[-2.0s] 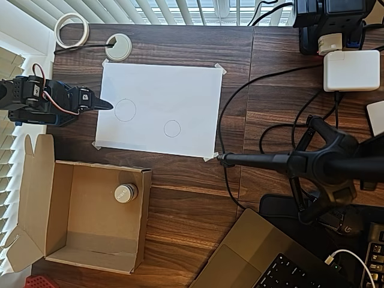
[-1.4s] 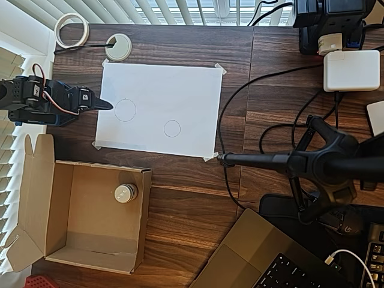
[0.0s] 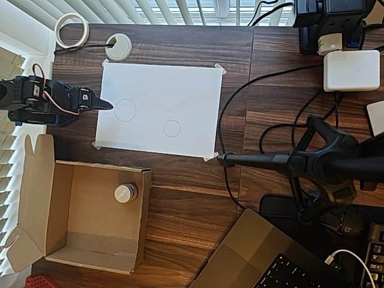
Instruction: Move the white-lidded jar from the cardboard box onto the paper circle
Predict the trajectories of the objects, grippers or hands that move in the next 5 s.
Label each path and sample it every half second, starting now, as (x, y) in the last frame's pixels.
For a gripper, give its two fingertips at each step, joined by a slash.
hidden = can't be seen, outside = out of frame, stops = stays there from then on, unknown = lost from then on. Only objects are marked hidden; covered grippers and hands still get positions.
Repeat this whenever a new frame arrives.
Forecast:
black robot gripper: (113, 107)/(112, 109) (117, 106)/(112, 108) (120, 104)/(112, 107) (124, 102)/(113, 106) (121, 105)/(109, 116) (115, 135)/(97, 149) (112, 207)/(92, 218) (132, 213)/(113, 227) (138, 203)/(120, 219) (141, 195)/(124, 212) (140, 189)/(124, 207)

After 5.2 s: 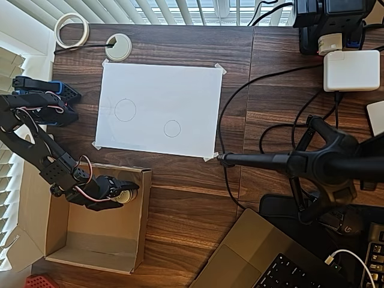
small white-lidded jar: (126, 193) (125, 195) (123, 195) (117, 194) (137, 156) (160, 128) (171, 127) (172, 126) (170, 128) (168, 129) (167, 130)
black robot gripper: (139, 187)/(124, 205) (137, 190)/(122, 205) (135, 188)/(121, 205) (130, 186)/(115, 206) (149, 147)/(139, 169) (169, 117)/(164, 140) (178, 117)/(174, 138) (179, 117)/(175, 138) (176, 118)/(173, 139) (174, 118)/(172, 139) (173, 120)/(171, 141)

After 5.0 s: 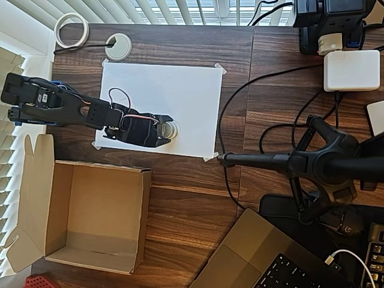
black robot gripper: (173, 120)/(171, 141) (175, 119)/(172, 141) (176, 119)/(173, 141) (172, 117)/(169, 138) (163, 112)/(159, 130) (155, 107)/(148, 122) (142, 105)/(136, 116) (125, 107)/(122, 112) (117, 108)/(115, 109) stops

